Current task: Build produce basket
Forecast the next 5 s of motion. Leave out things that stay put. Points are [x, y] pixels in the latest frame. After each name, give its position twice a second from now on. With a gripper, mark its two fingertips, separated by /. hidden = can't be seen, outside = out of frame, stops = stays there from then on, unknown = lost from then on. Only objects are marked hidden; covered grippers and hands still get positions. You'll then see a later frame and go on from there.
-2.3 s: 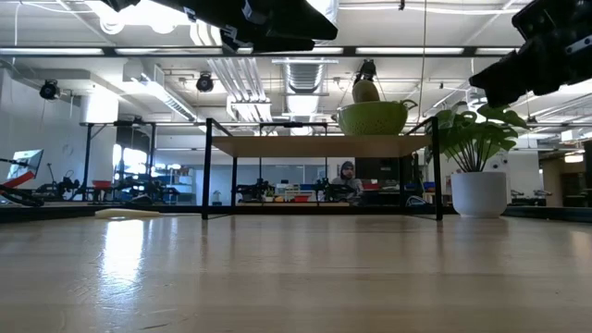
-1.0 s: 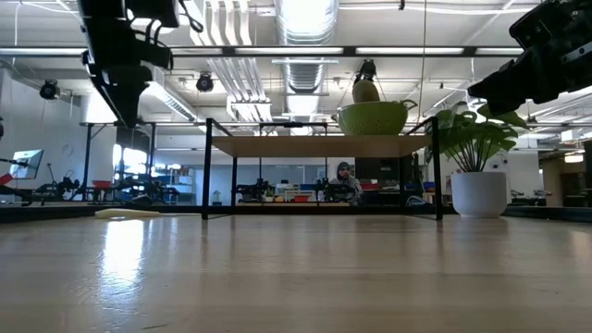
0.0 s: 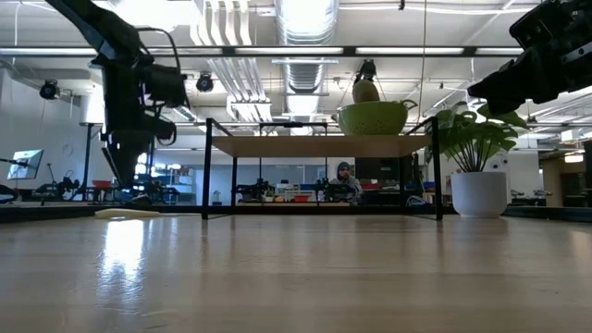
knife with cream handle: [135, 214] [135, 214] [135, 214] [135, 214] [130, 209] [130, 174] [140, 114] [191, 49] [249, 61] [257, 85] [265, 109]
brown oval produce: [365, 95] [365, 95] [365, 95] [357, 101] [354, 105] stops
robot's left gripper: [120, 174]/[125, 179] [122, 189]/[129, 194] [117, 204]/[123, 209] [120, 205]/[123, 207] [111, 202]/[114, 203] [111, 169]/[115, 169] [127, 110]/[133, 106] [180, 52]/[184, 44] [235, 63]/[240, 56] [252, 98]/[258, 95] [257, 112]/[264, 110]

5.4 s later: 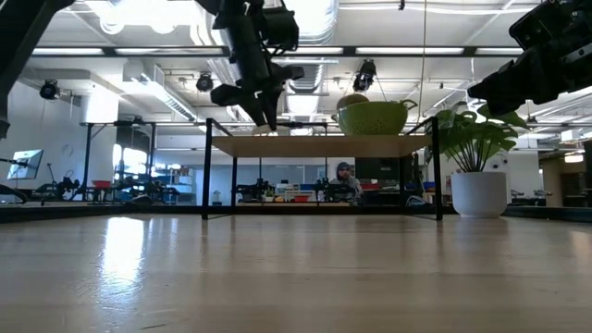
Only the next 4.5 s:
robot's left gripper: [260, 127]/[266, 125] [259, 130]/[267, 128] [263, 125]/[271, 122] [257, 70]/[266, 66] outside outside [167, 33]/[165, 31] [150, 98]/[149, 98] [146, 122]/[145, 122] [146, 122]/[145, 123]

